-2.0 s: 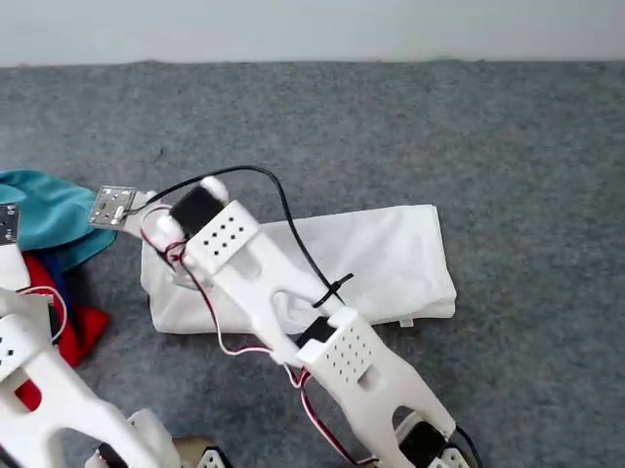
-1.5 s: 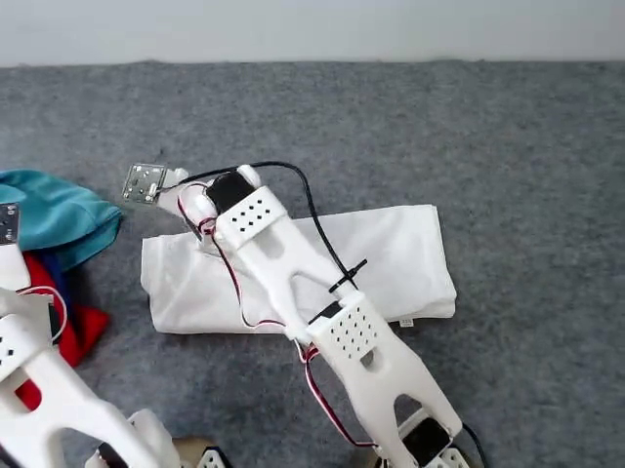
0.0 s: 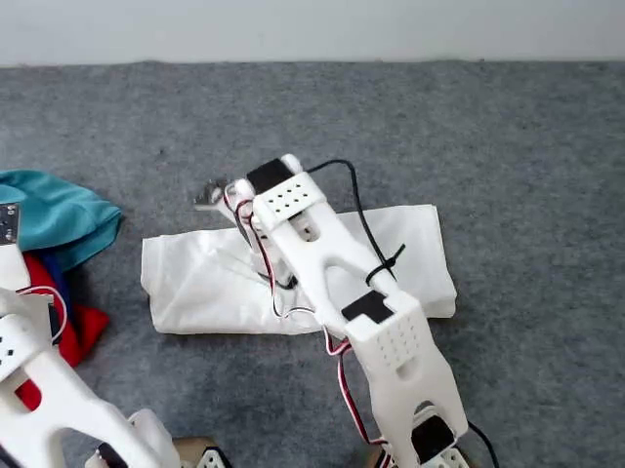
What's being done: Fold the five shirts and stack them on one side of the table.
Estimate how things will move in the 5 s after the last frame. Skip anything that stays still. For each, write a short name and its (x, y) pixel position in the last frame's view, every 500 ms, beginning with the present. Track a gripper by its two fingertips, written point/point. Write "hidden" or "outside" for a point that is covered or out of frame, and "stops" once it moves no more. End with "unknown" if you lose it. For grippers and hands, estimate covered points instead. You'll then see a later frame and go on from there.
white shirt: (303, 273) (303, 273) (303, 273) (303, 273) (369, 275) (409, 275) (378, 273) (340, 273) stops
right gripper: (283, 287)/(292, 283) (357, 260)/(371, 255) (408, 259)/(437, 252) (408, 270)/(428, 265) (490, 273)/(501, 273) (521, 264)/(531, 267) (449, 225)/(459, 225) (320, 232)/(330, 227) (279, 263)/(291, 254) (342, 246)/(359, 237) (330, 270)/(341, 263)

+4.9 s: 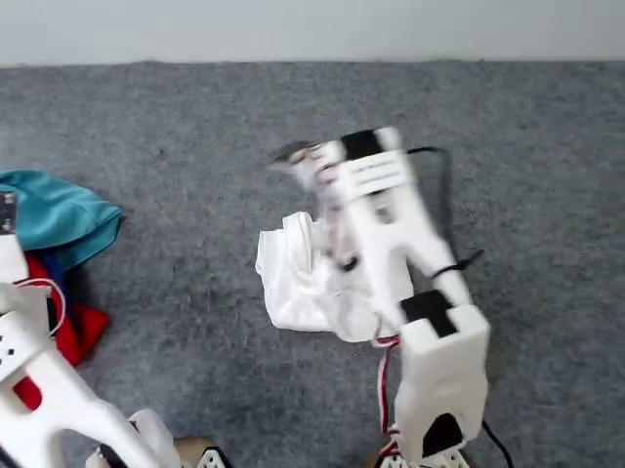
white shirt: (337, 275) (333, 277) (333, 277) (332, 279) (332, 279) (331, 279) (331, 279) (331, 279) (356, 267) (387, 253) (412, 240)
left gripper: (32, 307)/(48, 307) (35, 300)/(51, 300) (34, 298)/(50, 298) (19, 312)/(35, 312) (19, 312)/(35, 312) (19, 312)/(35, 312) (21, 314)/(37, 314) (23, 316)/(39, 316) (26, 317)/(41, 317) (29, 319)/(44, 319) (31, 320)/(47, 320)
right gripper: (348, 266)/(359, 259) (258, 285)/(270, 277) (301, 316)/(311, 310) (273, 309)/(283, 303) (269, 259)/(278, 253) (304, 237)/(316, 231) (363, 278)/(386, 269) (372, 298)/(402, 285) (391, 273)/(417, 265) (416, 238)/(435, 238) (433, 213)/(447, 218)

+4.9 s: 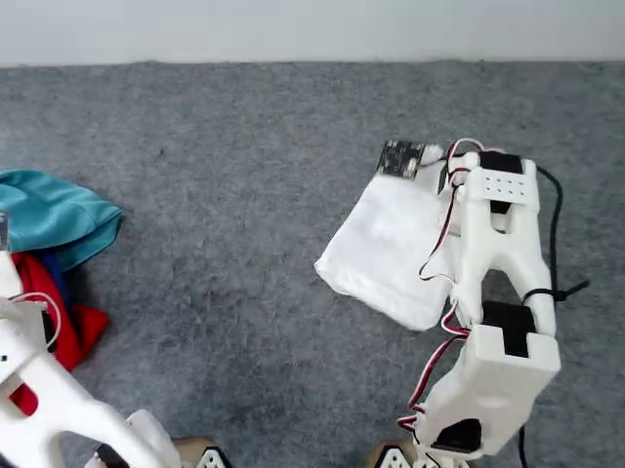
white shirt: (412, 241) (410, 239) (408, 237) (406, 235) (477, 248) (578, 268) (598, 274) stops
red shirt: (41, 333) (41, 333) (41, 333) (41, 333) (41, 333) (41, 333) (41, 333) (41, 333) (41, 333) (39, 334) (57, 336)
left gripper: (31, 320)/(47, 320) (32, 320)/(48, 320) (33, 321)/(48, 321) (33, 322)/(49, 322) (33, 322)/(49, 322) (33, 322)/(49, 322) (34, 323)/(52, 324) (36, 327)/(60, 330) (39, 326)/(69, 330) (42, 307)/(68, 309) (103, 263)/(117, 263)
right gripper: (436, 211)/(449, 216) (423, 220)/(439, 222) (411, 230)/(428, 228) (398, 240)/(418, 234) (470, 250)/(485, 251) (577, 267)/(588, 273) (587, 283)/(599, 290) (546, 304)/(559, 309) (514, 327)/(528, 331) (508, 339)/(521, 344) (513, 332)/(527, 338)

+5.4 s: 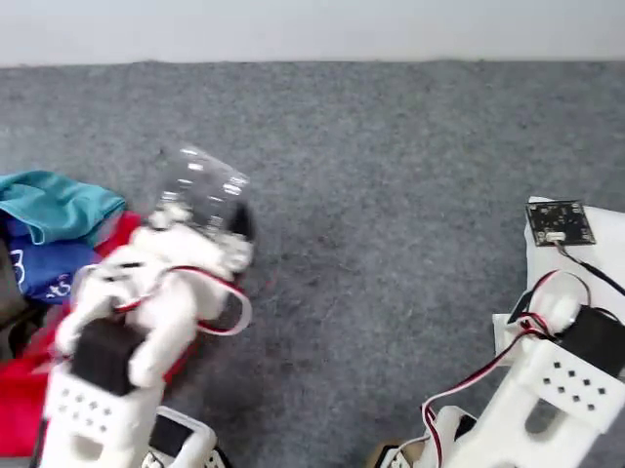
red shirt: (98, 338) (186, 353) (193, 349) (191, 344) (181, 332) stops
left gripper: (221, 220)/(241, 214) (314, 252)/(337, 254) (218, 269)/(251, 273) (184, 293)/(199, 298) (119, 270)/(135, 270) (139, 267)/(170, 269) (165, 282)/(202, 289) (163, 294)/(199, 305) (167, 297)/(200, 308) (173, 301)/(194, 309) (174, 296)/(187, 301)
right gripper: (512, 333)/(525, 339) (512, 333)/(525, 339) (509, 333)/(522, 339) (492, 331)/(506, 335) (475, 329)/(489, 331) (470, 328)/(484, 330) stops

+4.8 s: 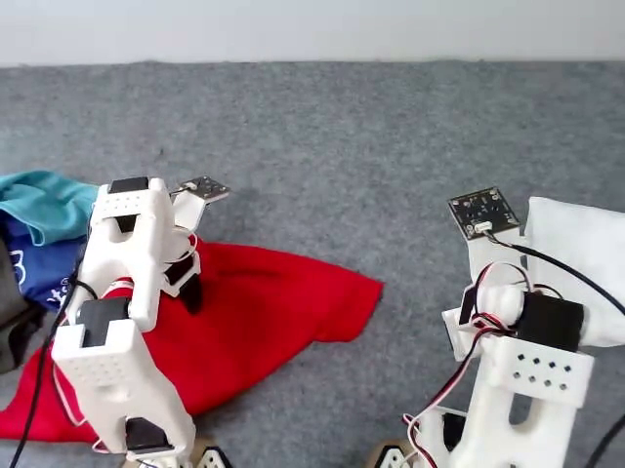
red shirt: (181, 331) (180, 328) (176, 325) (162, 323) (154, 323) (154, 324) (154, 324) (171, 273) (227, 177) (259, 183) (273, 217)
left gripper: (180, 306)/(194, 312) (164, 280)/(176, 283) (143, 254)/(153, 256) (99, 233)/(109, 234) (73, 223)/(83, 223) (74, 225)/(84, 225) (73, 224)/(83, 224) (86, 167)/(97, 167) (53, 43)/(66, 43) (19, 35)/(33, 33) (15, 87)/(28, 89)
right gripper: (469, 330)/(482, 331) (465, 327)/(480, 329) (451, 320)/(467, 320) (391, 291)/(409, 283) (336, 273)/(357, 261) (308, 274)/(328, 263) (310, 278)/(323, 271) (348, 207)/(360, 202) (434, 117)/(445, 111) (502, 103)/(515, 106) (491, 146)/(505, 144)

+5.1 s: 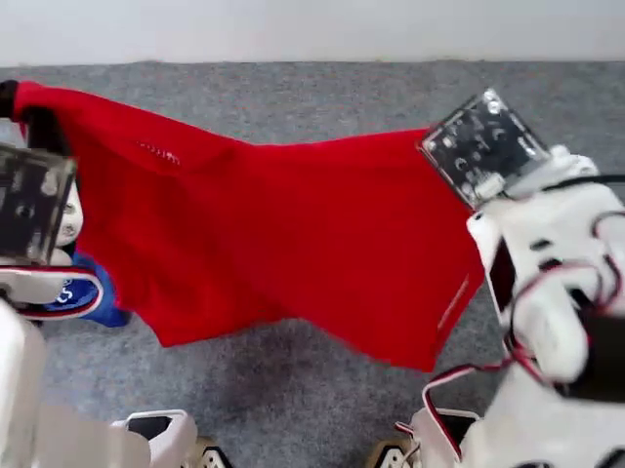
red shirt: (273, 227) (271, 267) (262, 267) (256, 306) (260, 310) (258, 308) (258, 308) (258, 308) (258, 308) (264, 306) (291, 281)
left gripper: (18, 105)/(31, 109) (86, 148)/(98, 150) (57, 154)/(70, 156) (124, 216)/(140, 220) (146, 259)/(166, 267) (134, 256)/(156, 266) (133, 257)/(152, 267) (133, 257)/(152, 267) (137, 261)/(153, 269) (141, 263)/(153, 269) (115, 213)/(127, 214)
right gripper: (478, 162)/(492, 158) (447, 211)/(459, 207) (453, 213)/(465, 207) (404, 300)/(417, 295) (400, 292)/(422, 287) (372, 297)/(398, 287) (359, 310)/(387, 296) (373, 318)/(398, 304) (377, 328)/(391, 320) (373, 277)/(385, 273) (404, 191)/(416, 187)

